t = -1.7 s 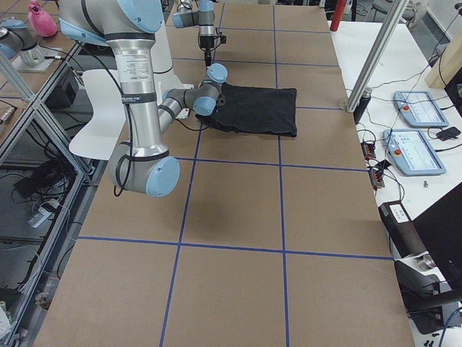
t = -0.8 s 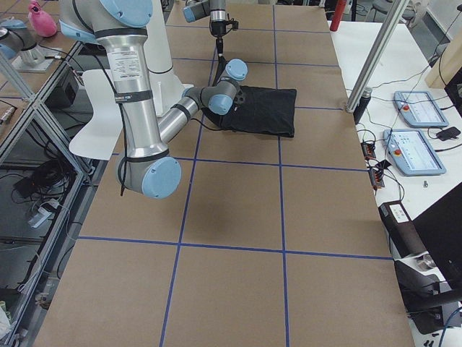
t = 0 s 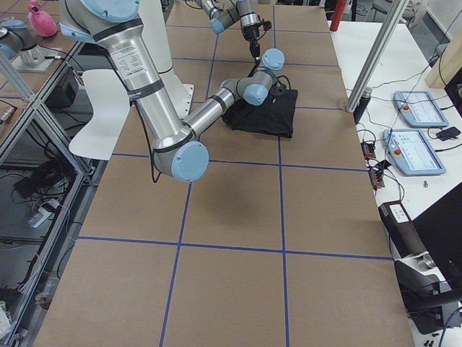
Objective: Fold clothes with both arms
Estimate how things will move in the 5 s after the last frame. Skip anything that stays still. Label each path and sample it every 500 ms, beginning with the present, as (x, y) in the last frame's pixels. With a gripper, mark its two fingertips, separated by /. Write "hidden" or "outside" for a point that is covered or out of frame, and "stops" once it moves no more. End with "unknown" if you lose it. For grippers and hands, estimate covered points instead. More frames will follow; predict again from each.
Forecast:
black garment: (261, 108) (265, 108) (268, 108) (269, 109) (271, 110) stops
robot's left gripper: (258, 66)/(258, 66) (275, 70)/(276, 71) (282, 77)/(282, 77) (287, 82)/(288, 82) (291, 83)/(291, 83) (293, 84)/(294, 84) (295, 81)/(301, 82) (301, 69)/(310, 69) (300, 56)/(308, 56) (289, 41)/(295, 42) (285, 39)/(290, 40)
robot's right gripper: (253, 97)/(253, 97) (270, 106)/(270, 106) (276, 117)/(275, 117) (277, 121)/(277, 121) (279, 123)/(279, 123) (280, 122)/(279, 123) (288, 119)/(284, 124) (293, 107)/(283, 120) (282, 82)/(276, 97) (264, 73)/(263, 85) (247, 83)/(250, 91)

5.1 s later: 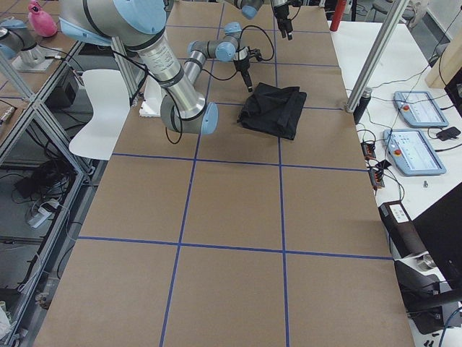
robot's right gripper: (247, 84)/(251, 91) (251, 91)/(255, 96) (251, 93)/(256, 96) (251, 95)/(254, 98) (251, 95)/(253, 97) (253, 95)/(253, 95) (261, 90)/(261, 90) (278, 97)/(278, 97) (298, 117)/(298, 117) (301, 128)/(301, 128) (299, 122)/(305, 127)

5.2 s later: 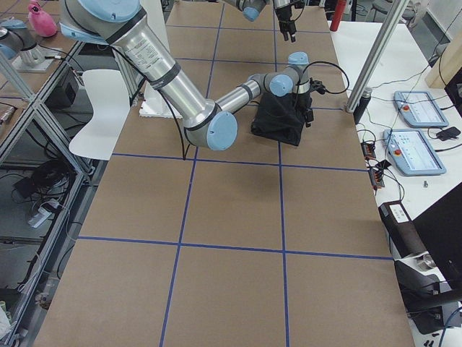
robot's left gripper: (287, 41)/(293, 43) (287, 41)/(294, 42) (288, 41)/(294, 42) (288, 41)/(294, 42) (284, 37)/(288, 38) (288, 22)/(287, 28) (288, 5)/(286, 12) outside/(284, 3) outside/(278, 4) outside/(271, 0) outside
robot's right gripper: (299, 118)/(307, 127) (292, 125)/(301, 135) (289, 136)/(297, 146) (298, 141)/(307, 152) (308, 149)/(318, 163) (306, 171)/(316, 188) (305, 181)/(311, 202) (294, 205)/(298, 228) (281, 217)/(283, 242) (264, 215)/(265, 241) (262, 208)/(261, 233)

